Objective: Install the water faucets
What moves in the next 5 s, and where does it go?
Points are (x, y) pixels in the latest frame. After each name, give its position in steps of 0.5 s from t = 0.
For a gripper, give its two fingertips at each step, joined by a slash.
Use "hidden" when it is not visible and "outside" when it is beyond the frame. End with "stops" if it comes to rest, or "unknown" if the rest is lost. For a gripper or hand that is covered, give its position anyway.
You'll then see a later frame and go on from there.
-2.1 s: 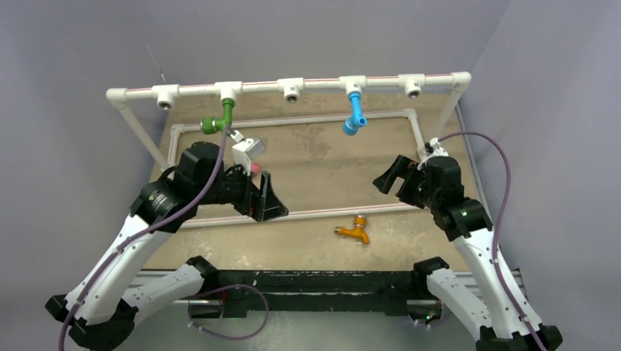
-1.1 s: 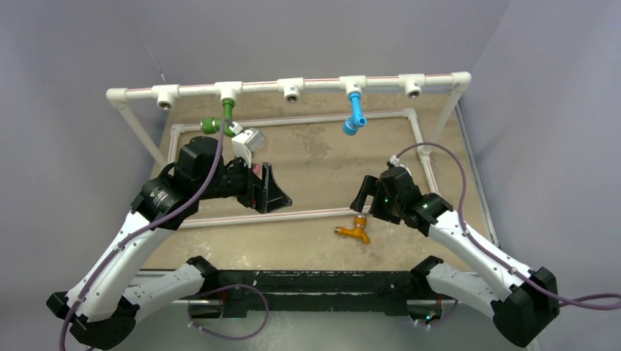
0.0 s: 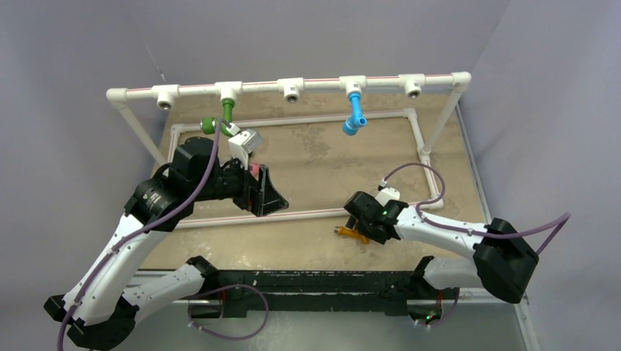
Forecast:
orange faucet: (356, 230) (356, 229) (349, 227) (319, 231) (311, 222) (307, 218) stops
robot's left gripper: (269, 191)/(288, 203) (270, 191)/(289, 203) (271, 195)/(289, 206) (277, 216)/(293, 222) (289, 224)/(300, 225) (293, 224)/(300, 225) (296, 225)/(299, 225) (296, 226)/(299, 226) (301, 225)/(301, 226) (298, 224)/(294, 227) (296, 225)/(292, 228)
robot's right gripper: (353, 224)/(373, 234) (352, 222)/(365, 228) (350, 222)/(358, 224) (314, 223)/(324, 224) (305, 212)/(315, 213) (303, 211)/(313, 212) (301, 207)/(311, 208) (298, 205)/(323, 209) (330, 213)/(345, 210) (309, 225)/(320, 212) (304, 221)/(310, 209)

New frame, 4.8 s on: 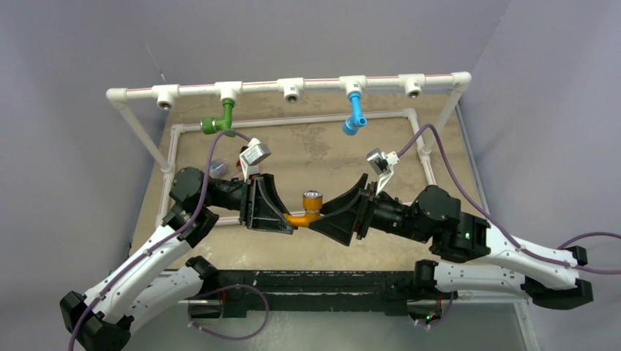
orange faucet: (307, 214) (306, 213) (306, 212) (306, 212) (307, 212) (308, 211) (327, 195) (367, 164) (404, 133) (412, 120) (419, 110)
robot's left gripper: (296, 225)/(293, 228) (296, 225)/(292, 228) (296, 223)/(292, 226) (296, 223)/(292, 226) (297, 222)/(292, 225) (296, 222)/(292, 225) (298, 206)/(296, 212) (282, 157)/(294, 170) (276, 130)/(294, 146) (270, 140)/(288, 157) (276, 141)/(294, 158)
robot's right gripper: (308, 223)/(315, 209) (303, 218)/(307, 211) (304, 218)/(309, 210) (305, 218)/(309, 211) (311, 219)/(315, 212) (311, 217)/(312, 215) (325, 210)/(327, 209) (365, 173)/(370, 173) (400, 143)/(405, 144) (402, 116)/(408, 117) (416, 120)/(421, 120)

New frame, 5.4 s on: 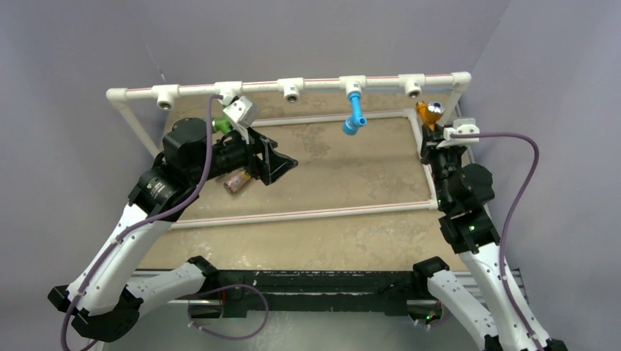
orange faucet: (429, 114) (428, 114) (424, 113) (425, 110) (425, 108) (424, 107) (423, 106) (422, 106) stops
robot's left gripper: (279, 143)/(296, 160) (279, 143)/(297, 160) (279, 145)/(297, 162) (279, 147)/(296, 163) (279, 147)/(297, 163) (289, 123)/(306, 139) (304, 60)/(324, 71) (318, 46)/(329, 54) (329, 50)/(330, 52) (323, 42)/(324, 43) (326, 48)/(327, 49)
robot's right gripper: (427, 123)/(432, 123) (419, 129)/(423, 128) (422, 123)/(427, 122) (419, 119)/(424, 119) (421, 118)/(426, 117) (420, 117)/(425, 116) stops

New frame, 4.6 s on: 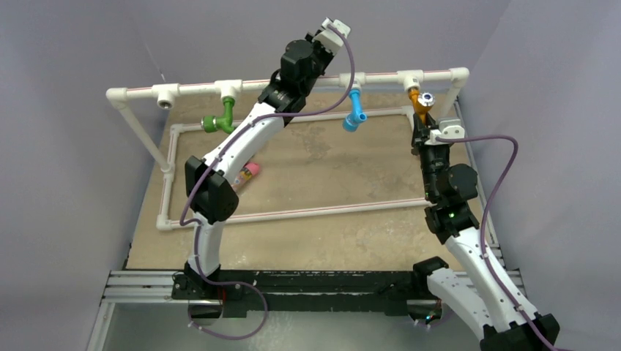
orange faucet: (421, 104) (416, 104) (412, 103) (411, 102) stops
white pipe frame: (292, 144) (287, 148) (282, 151) (280, 151) stops
green faucet: (220, 119) (215, 126) (212, 133) (209, 134) stops
blue faucet: (355, 112) (352, 116) (348, 117) (346, 116) stops
robot's left gripper: (321, 41)/(322, 42) (325, 51)/(327, 52) (321, 53)/(322, 55) (318, 53)/(319, 54) stops
robot's right gripper: (417, 113)/(422, 112) (416, 113)/(421, 112) (410, 111)/(414, 111) (405, 109)/(408, 110) (403, 108)/(403, 111) (399, 110)/(397, 112) (404, 109)/(404, 112) (410, 107)/(413, 109) (409, 106)/(411, 108) (407, 106)/(407, 109) (406, 107)/(404, 110)

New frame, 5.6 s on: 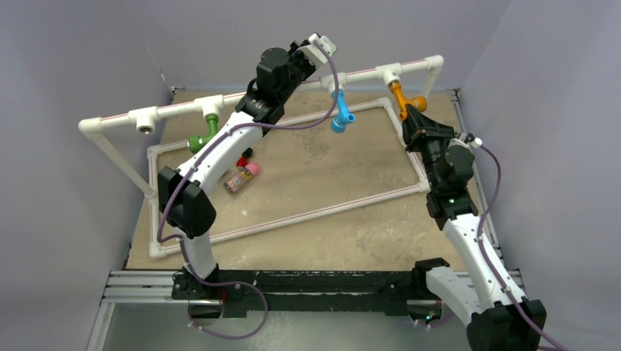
orange faucet: (407, 101) (408, 100) (408, 96) (408, 97) (407, 98) (405, 96) (407, 98) (410, 101) (414, 102) (424, 102) (421, 110)
robot's right gripper: (404, 107)/(402, 110) (407, 107)/(406, 109) (409, 101)/(412, 102) (406, 104)/(407, 105) (403, 105)/(402, 107) (402, 102)/(400, 106) (401, 96)/(399, 101) (400, 94)/(396, 105) (403, 97)/(402, 101) (411, 100)/(411, 104) (417, 102)/(424, 102)

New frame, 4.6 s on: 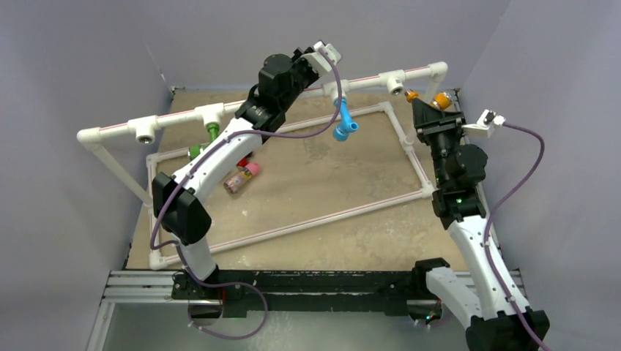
orange faucet: (427, 103) (418, 113) (407, 111) (402, 108) (401, 107) (405, 105) (406, 104) (404, 108) (405, 106) stops
robot's right gripper: (415, 99)/(417, 103) (410, 112)/(418, 110) (394, 108)/(403, 105) (398, 104)/(407, 101) (394, 104)/(403, 101) (399, 99)/(408, 97) (399, 99)/(407, 97) (396, 106)/(405, 103) (398, 101)/(406, 98) stops

